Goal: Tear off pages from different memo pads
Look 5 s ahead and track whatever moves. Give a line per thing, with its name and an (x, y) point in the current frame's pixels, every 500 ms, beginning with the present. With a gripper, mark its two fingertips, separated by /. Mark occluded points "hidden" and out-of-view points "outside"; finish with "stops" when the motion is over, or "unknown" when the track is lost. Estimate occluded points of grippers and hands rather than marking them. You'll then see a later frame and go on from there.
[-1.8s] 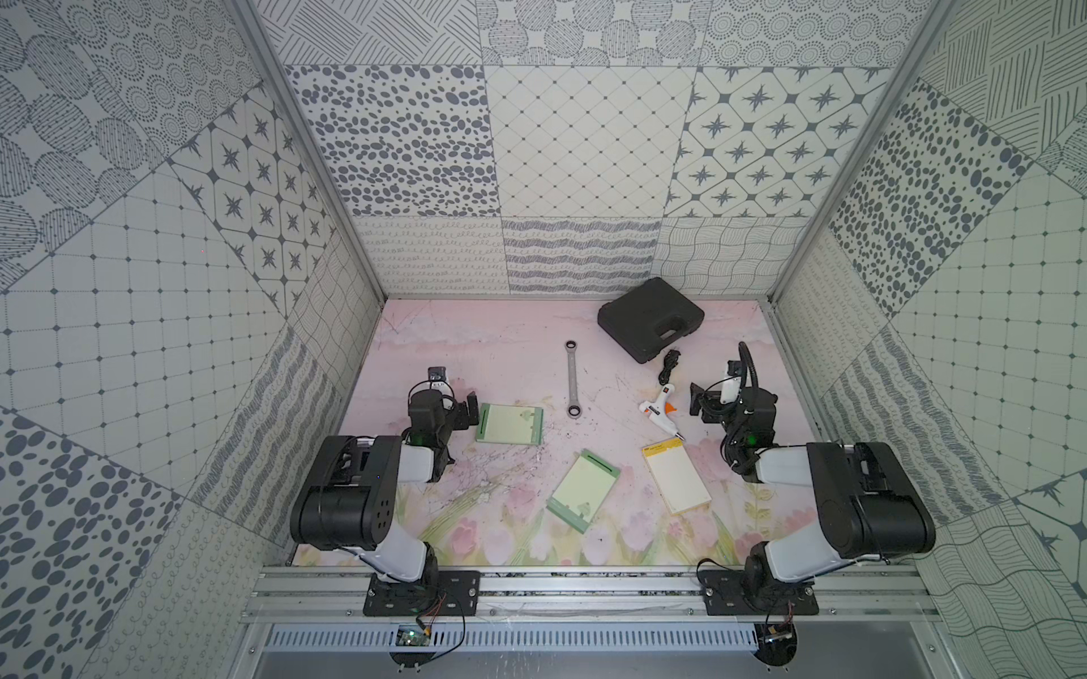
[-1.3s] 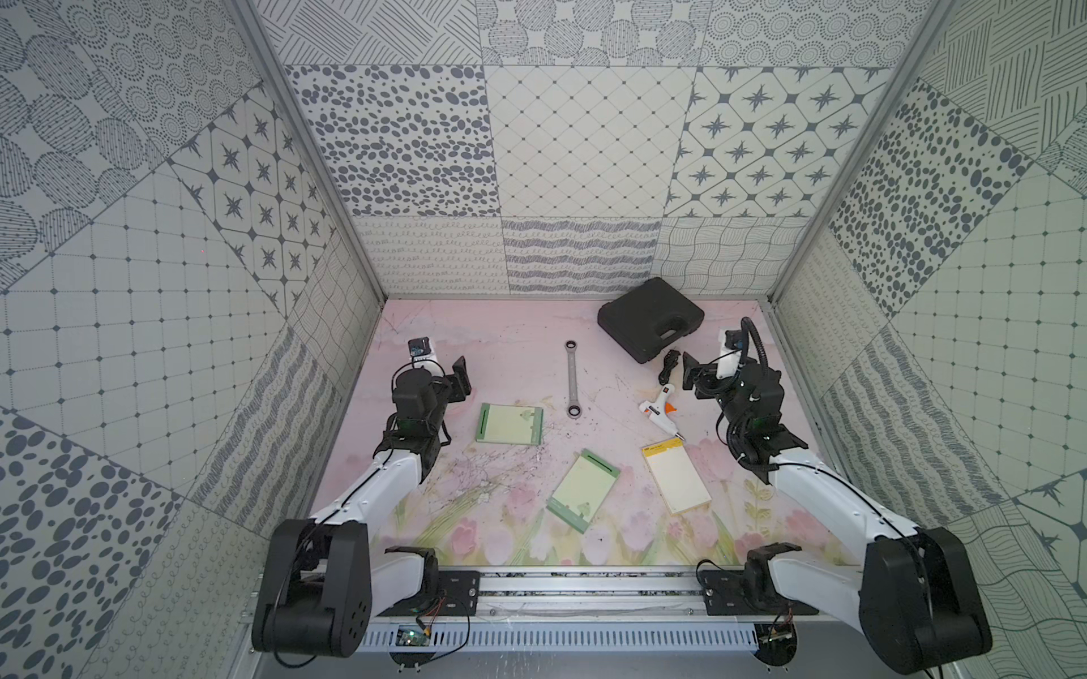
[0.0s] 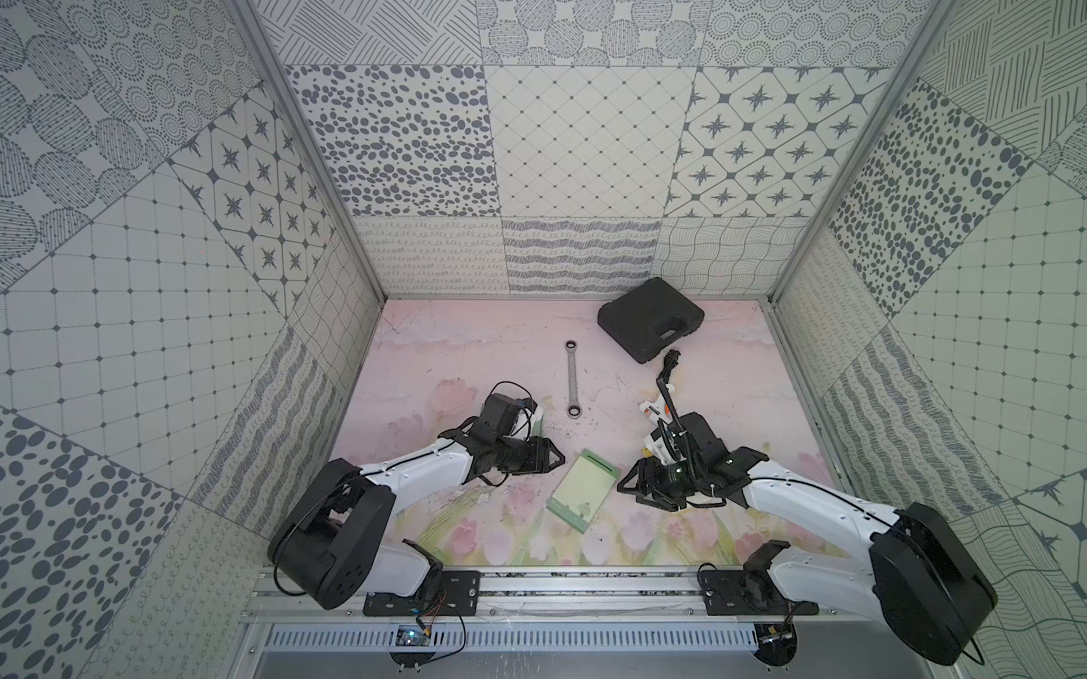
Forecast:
robot's left gripper: (545, 462)/(564, 460) (555, 474)/(572, 472) (567, 480)/(581, 478) (571, 481)/(584, 479) (550, 483)/(563, 482) (528, 485)/(543, 480) (524, 486)/(540, 480) (527, 486)/(542, 479) stops
robot's right gripper: (618, 489)/(635, 500) (611, 487)/(624, 498) (600, 471)/(609, 478) (594, 436)/(609, 442) (592, 472)/(618, 466) (575, 488)/(610, 476) (576, 492)/(612, 479) stops

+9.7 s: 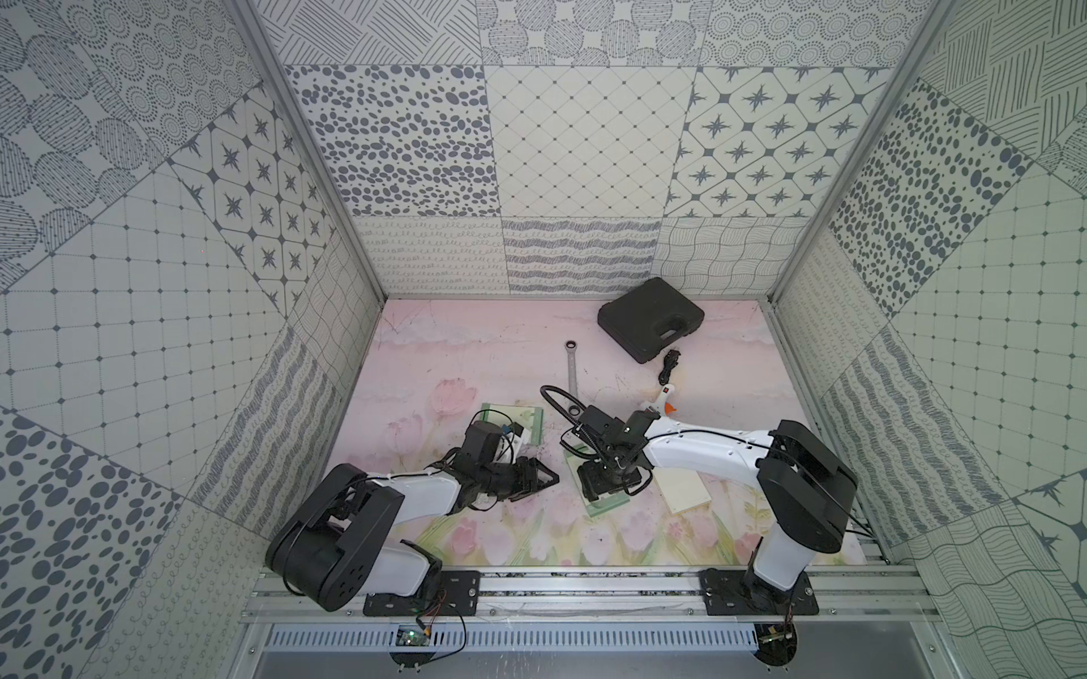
robot's left gripper: (544, 486)/(557, 480) (545, 485)/(559, 480) (546, 485)/(560, 479) (548, 486)/(559, 482) (558, 492)/(565, 489) (564, 493)/(571, 490) stops

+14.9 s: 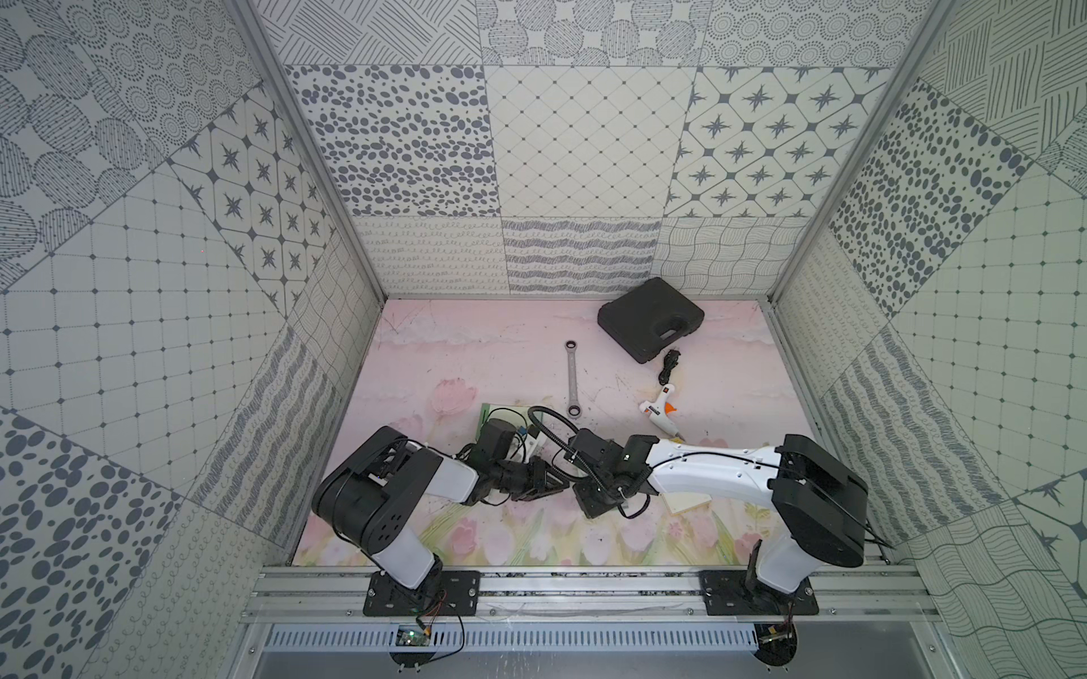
robot's left gripper: (562, 489)/(568, 486) (562, 489)/(568, 486) (562, 489)/(568, 486) (562, 489)/(568, 486) (562, 489)/(572, 484) (567, 490)/(577, 486) (574, 490)/(582, 487) (580, 487)/(588, 484) stops
robot's right gripper: (581, 508)/(592, 502) (578, 507)/(589, 501) (582, 506)/(590, 501) (584, 504)/(585, 504) (585, 495)/(585, 495) (590, 479)/(591, 478) (592, 476)/(593, 476) (586, 483)/(607, 472) (583, 499)/(607, 472) (599, 482)/(606, 473) (606, 461)/(607, 460)

